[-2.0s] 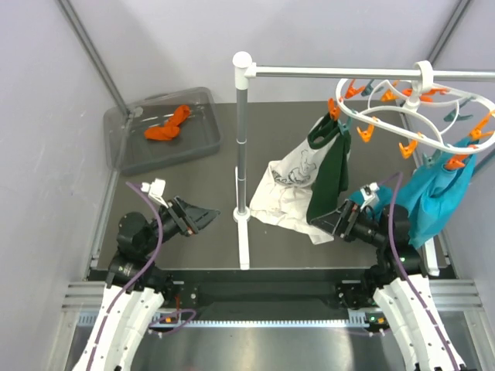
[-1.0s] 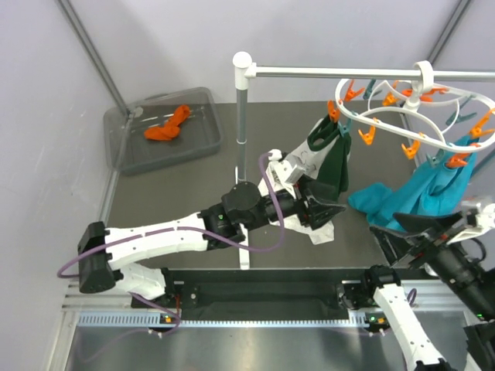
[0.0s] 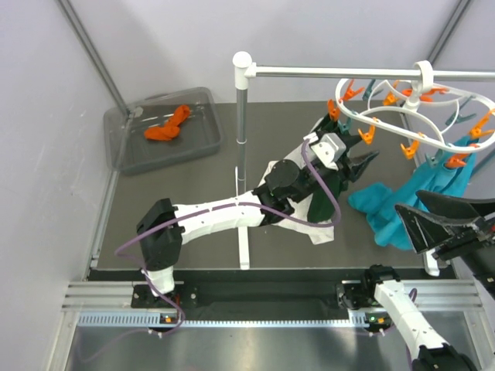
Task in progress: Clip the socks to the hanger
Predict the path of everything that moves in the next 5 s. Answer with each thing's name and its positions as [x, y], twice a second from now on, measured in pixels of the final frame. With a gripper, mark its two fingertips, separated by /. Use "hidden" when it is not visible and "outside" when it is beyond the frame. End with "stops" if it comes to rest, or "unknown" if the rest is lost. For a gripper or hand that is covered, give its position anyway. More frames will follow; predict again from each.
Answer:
white round clip hanger: [418, 113] [418, 113] [418, 111] [417, 111] [413, 107] [410, 103] [407, 99] [409, 102] [411, 105] stops
light orange clip: [367, 134] [368, 136] [368, 136] [369, 136] [368, 136] [366, 139] [364, 142] [366, 143] [367, 146] [364, 148] [362, 149]
teal cloth: [416, 196] [414, 199] [412, 199] [411, 198] [411, 195] [408, 191] stops
robot's left gripper: [364, 136]/[377, 150] [371, 140]/[378, 148] [373, 139]/[379, 147] [376, 141]/[379, 145] [375, 146]/[378, 149] [371, 144]/[374, 148] [365, 144]/[373, 153] [300, 194]/[307, 202] [185, 198]/[203, 196] [162, 159]/[180, 150] [161, 122]/[178, 113]
robot's right gripper: [398, 197]/[417, 186] [386, 170]/[403, 164] [376, 142]/[392, 138] [371, 138]/[388, 135] [359, 143]/[378, 139] [349, 135]/[367, 132] [365, 128]/[366, 128] [368, 130]/[369, 130] [368, 136]/[369, 136] [364, 136]/[365, 136] [363, 138]/[364, 138]

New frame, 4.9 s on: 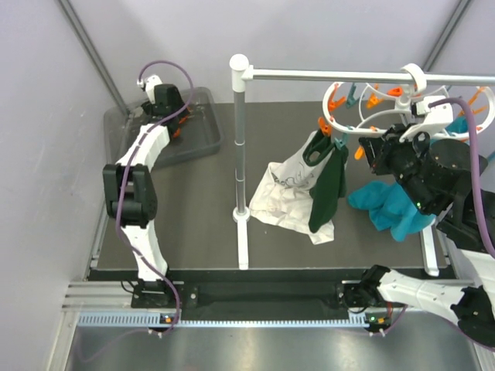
orange sock: [162, 133] [162, 133] [162, 132] [174, 120] [182, 122] [188, 130] [193, 137] [193, 139] [194, 142] stops
orange sock: [177, 118] [177, 118] [177, 118] [177, 118] hidden hidden hidden hidden hidden [187, 125] [187, 125]
white round clip hanger: [408, 106] [408, 106] [407, 106] [404, 105] [403, 105] [402, 105] [401, 105] [398, 105] [395, 105] stops
light orange clip: [362, 149] [362, 150] [360, 150] [359, 149] [357, 148] [356, 148] [355, 148] [353, 149] [351, 150] stops
robot's left gripper: [162, 119]/[179, 110] [165, 131]/[176, 126] [172, 127]/[172, 127] [164, 93]/[164, 93] [181, 108]/[181, 108] [181, 117]/[181, 117] [186, 119]/[197, 115] [184, 122]/[197, 126] [183, 132]/[198, 141] [187, 131]/[200, 141] [188, 140]/[199, 147]
robot's right gripper: [362, 137]/[363, 137] [363, 138]/[364, 138] [361, 138]/[361, 138] [358, 137]/[359, 137] [358, 137]/[359, 137] [357, 137]/[358, 137] [354, 137]/[355, 137] [353, 137]/[354, 137] [350, 139]/[351, 138] stops

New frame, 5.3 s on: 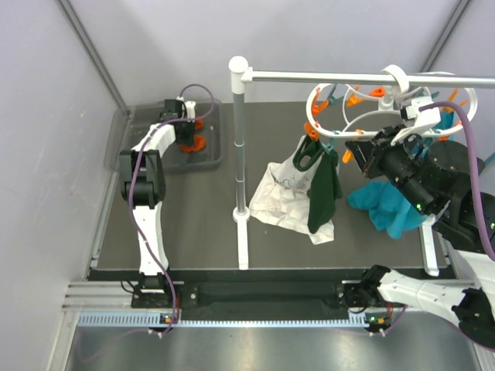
orange sock: [192, 145] [191, 147] [191, 148] [191, 148] [191, 147] [192, 142] [206, 146] [249, 177] [292, 208] [310, 203] [314, 199]
white round clip hanger: [392, 104] [389, 104] [385, 104] [384, 104] [384, 104] [383, 104] [379, 105] [371, 109] [363, 112] [360, 115] [359, 116]
light orange clip: [349, 152] [346, 152] [343, 152] [341, 151] [341, 151] [340, 151] [337, 152] [333, 157] [329, 161] [327, 164] [327, 167]
teal cloth: [401, 185] [400, 184] [398, 184] [398, 184] [398, 184] [397, 184] [396, 185] [394, 187] [392, 189] stops
robot's left gripper: [192, 144]/[192, 144] [187, 148]/[195, 143] [194, 133]/[206, 135] [191, 139]/[201, 143] [196, 143]/[198, 144] [194, 134]/[194, 134] [199, 160]/[199, 160] [238, 212]/[238, 212] [297, 230]/[297, 230] [313, 195]/[313, 195] [313, 197]/[313, 197]
robot's right gripper: [348, 141]/[349, 140] [344, 140]/[344, 140] [341, 140]/[341, 140] [340, 140]/[340, 140] [339, 140]/[340, 140] [339, 140]/[340, 140] [336, 141]/[337, 141] [333, 143]/[334, 143] [326, 148]/[327, 148] [323, 154]/[324, 154] [323, 155]/[324, 155]

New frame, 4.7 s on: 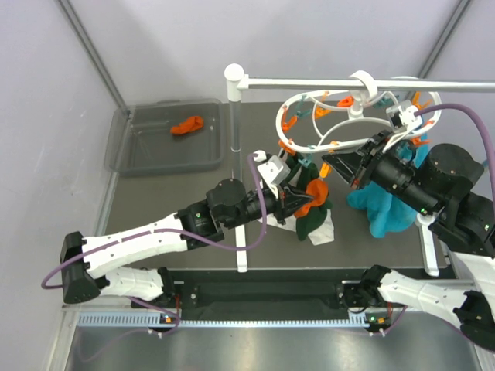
orange sock: [312, 197] [316, 200] [318, 197] [321, 191] [323, 188] [322, 187] [326, 176] stops
white round clip hanger: [359, 116] [360, 117] [360, 117] [360, 117] [360, 117] [365, 112] [367, 110] stops
light orange clip: [326, 166] [327, 168] [327, 168] [327, 168] [328, 169] [331, 157] [330, 150] [330, 147] stops
robot's left gripper: [312, 196]/[312, 196] [315, 200]/[315, 200] [318, 197]/[318, 197] [321, 191]/[321, 191] [321, 186]/[321, 186] [322, 185]/[322, 185] [312, 179]/[325, 196] [286, 186]/[296, 196] [258, 204]/[268, 211] [272, 201]/[282, 209] [311, 192]/[317, 207]
robot's right gripper: [323, 155]/[323, 154] [324, 156]/[324, 155] [324, 156]/[324, 156] [323, 156]/[324, 156] [325, 157]/[325, 157] [318, 169]/[328, 164] [316, 187]/[337, 174] [340, 201]/[361, 186] [353, 208]/[370, 197] [345, 204]/[362, 193] [395, 191]/[407, 180]

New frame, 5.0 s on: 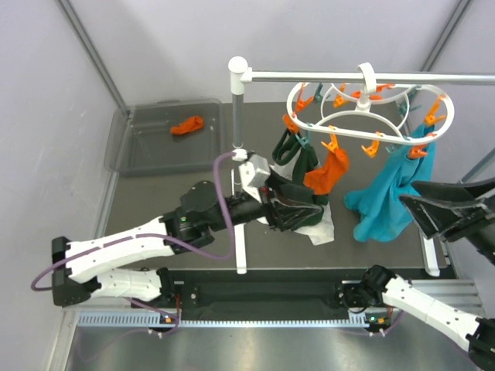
robot's left gripper: [315, 192]/[321, 208] [361, 179]/[370, 205] [368, 158]/[378, 171] [368, 147]/[380, 159] [371, 151]/[376, 156] [370, 152]/[374, 156] [370, 152]/[374, 157] [369, 154]/[374, 159] [370, 155]/[374, 160] [341, 169]/[355, 188] [281, 224]/[290, 237]
robot's right gripper: [400, 191]/[411, 180] [412, 183]/[420, 174] [403, 184]/[414, 173] [394, 180]/[404, 171] [365, 170]/[377, 159] [373, 157]/[389, 146] [366, 149]/[381, 139] [360, 148]/[376, 138] [363, 141]/[372, 136] stops

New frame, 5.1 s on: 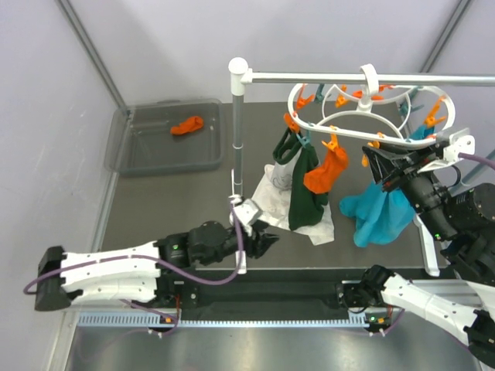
orange sock: [327, 172] [329, 173] [330, 175] [330, 175] [326, 175] [326, 175] [325, 176] [325, 176] [325, 176] [323, 177] [319, 178]
orange sock: [187, 125] [187, 125] [187, 125] [187, 125] [187, 125] [187, 125] [189, 127] [191, 127] [193, 126] [183, 186] [200, 202]
white round clip hanger: [371, 110] [374, 112] [377, 115] [377, 116] [370, 115] [370, 115] [369, 115] [368, 115] [368, 115] [366, 116] [359, 116]
light orange clip: [331, 143] [333, 145] [335, 147] [335, 148] [330, 147] [330, 147] [329, 147] [329, 147] [329, 147] [327, 147] [323, 148]
light orange clip: [369, 155] [370, 158] [373, 160] [373, 162] [368, 162] [368, 162] [367, 162] [367, 162] [367, 162] [366, 162] [361, 162]
robot's left gripper: [269, 224]/[279, 236] [209, 220]/[227, 222] [172, 194]/[192, 188] [169, 138]/[184, 120] [178, 128]/[179, 106] [195, 129]/[190, 112] [196, 126]/[196, 126] [190, 111]/[190, 111] [205, 134]/[205, 134] [199, 198]/[199, 198] [216, 209]/[216, 209]
robot's right gripper: [364, 143]/[370, 140] [366, 145]/[372, 143] [369, 148]/[375, 145] [369, 150]/[375, 147] [364, 150]/[369, 147] [363, 150]/[368, 147] [362, 150]/[367, 148] [361, 150]/[367, 148] [362, 150]/[368, 148] [360, 151]/[366, 149] [354, 152]/[359, 149]

